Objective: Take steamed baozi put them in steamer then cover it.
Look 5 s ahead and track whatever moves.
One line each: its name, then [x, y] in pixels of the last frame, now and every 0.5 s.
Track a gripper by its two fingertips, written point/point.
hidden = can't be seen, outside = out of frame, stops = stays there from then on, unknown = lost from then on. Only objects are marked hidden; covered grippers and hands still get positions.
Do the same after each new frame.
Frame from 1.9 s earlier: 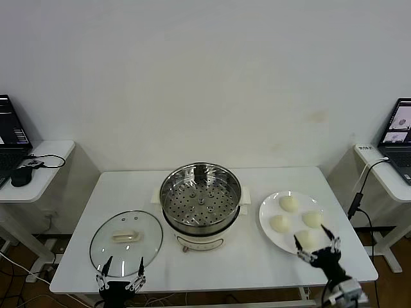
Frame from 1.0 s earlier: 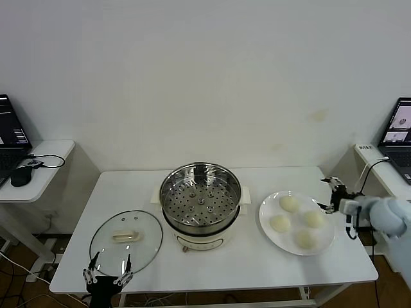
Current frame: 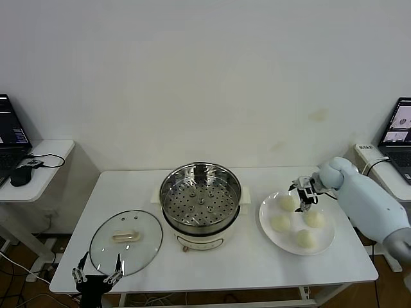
white baozi: [289, 203] [289, 203] [289, 203] [274, 186] [256, 164] [226, 158] [202, 173] [198, 180] stops
left gripper: [88, 251]/[119, 253] [87, 250]/[119, 252] [87, 249]/[118, 251] [87, 246]/[118, 248] [88, 243]/[119, 245] [88, 241]/[119, 242] [85, 240]/[116, 241] [83, 240]/[115, 240] [83, 239]/[115, 239] [83, 237]/[115, 238] [83, 235]/[116, 236]
right gripper: [295, 211]/[288, 191] [294, 211]/[289, 193] [293, 210]/[289, 195] [278, 193]/[274, 177] [261, 171]/[255, 155] [232, 164]/[224, 148] [211, 177]/[198, 163] [208, 182]/[191, 170] [221, 183]/[204, 168] [243, 183]/[228, 164] [265, 183]/[251, 160]

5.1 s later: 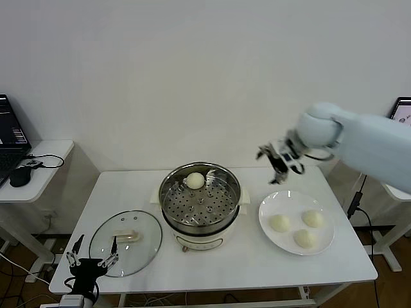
white baozi: [280, 223] [280, 223] [280, 223] [280, 223] [279, 223] [280, 220] [286, 202] [253, 166] [202, 181] [182, 196] [180, 199]
left gripper: [83, 234]/[116, 236] [81, 236]/[113, 237] [78, 239]/[110, 240] [77, 240]/[109, 241] [77, 240]/[109, 242] [77, 240]/[109, 241] [79, 236]/[111, 237] [79, 233]/[111, 234] stops
right gripper: [270, 183]/[256, 159] [295, 215]/[285, 190] [299, 231]/[290, 208] [286, 230]/[278, 209] [282, 230]/[275, 212] [282, 228]/[277, 212] [288, 210]/[283, 194] [254, 173]/[250, 156] [204, 189]/[201, 171] [184, 203]/[179, 185] [185, 202]/[179, 181]

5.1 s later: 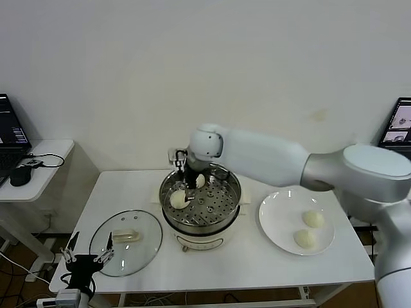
white baozi: [305, 239] [305, 239] [305, 239] [305, 239] [305, 239] [307, 238] [298, 218] [289, 197] [279, 176] [225, 178] [203, 200]
right gripper: [185, 201]/[179, 180] [238, 184]/[225, 164] [301, 213]/[288, 189] [323, 243]/[311, 219] [319, 250]/[308, 226] [313, 248]/[305, 228] [303, 227]/[297, 208] [293, 205]/[289, 188] [284, 183]/[281, 167] [232, 184]/[225, 168] [213, 203]/[199, 190]

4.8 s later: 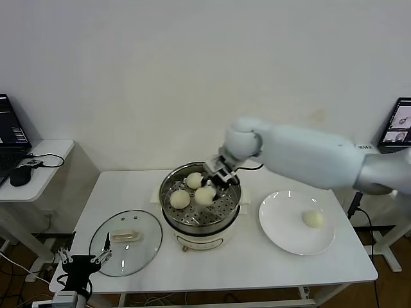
white baozi: [205, 196] [200, 207] stops
white baozi: [313, 219] [313, 219] [313, 219] [313, 219] [313, 219] [313, 219] [313, 219] [314, 218] [315, 215] [295, 188] [260, 168]
left gripper: [76, 231]/[109, 232] [75, 231]/[108, 232] [75, 231]/[108, 232] [77, 228]/[110, 230] [82, 227]/[114, 230] [82, 230]/[114, 232] [81, 231]/[113, 233] [81, 232]/[113, 234] [81, 231]/[112, 233] [84, 227]/[115, 229] [85, 225]/[117, 227]
right gripper: [214, 200]/[202, 185] [211, 208]/[195, 197] [216, 209]/[190, 197] [241, 194]/[223, 174] [287, 196]/[274, 172] [320, 219]/[311, 196] [321, 226]/[315, 204] [317, 228]/[312, 208] [317, 224]/[313, 207] [297, 197]/[294, 179] [263, 178]/[260, 159]

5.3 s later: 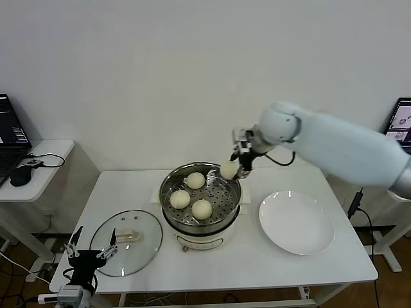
white baozi: [230, 170] [224, 178] [218, 187] [216, 190] stops
left gripper: [83, 226]/[115, 228] [82, 226]/[114, 228] [80, 227]/[113, 229] [81, 228]/[113, 230] [82, 230]/[114, 231] [79, 228]/[110, 231] [90, 229]/[111, 240] [107, 229]/[117, 245] [118, 224]/[123, 241] [120, 214]/[123, 237] [120, 214]/[120, 234]
right gripper: [234, 179]/[231, 160] [228, 187]/[224, 168] [223, 195]/[218, 176] [223, 195]/[221, 173] [228, 191]/[231, 162] [248, 187]/[264, 168] [285, 203]/[312, 198] [310, 223]/[339, 223] [321, 237]/[351, 238] [322, 242]/[353, 244] [320, 244]/[350, 245]

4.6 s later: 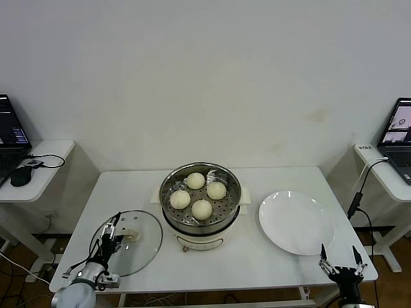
glass lid with cream handle: [126, 243] [123, 242] [118, 237] [110, 218] [109, 200] [148, 196] [188, 191] [200, 192] stops
left gripper: [120, 212]/[123, 236] [120, 215]/[120, 234] [117, 212]/[115, 228] [105, 192]/[103, 208] [101, 173]/[99, 190] [143, 168]/[141, 185] [184, 163]/[182, 179] [197, 164]/[195, 180] [197, 166]/[195, 182] stops
right gripper: [322, 243]/[353, 245] [319, 244]/[349, 245] [314, 244]/[345, 245] [307, 244]/[337, 243] [299, 244]/[327, 242] [287, 246]/[315, 242] [276, 248]/[303, 243] [274, 251]/[301, 244] [274, 252]/[300, 245] [273, 253]/[298, 246] [271, 255]/[297, 248]

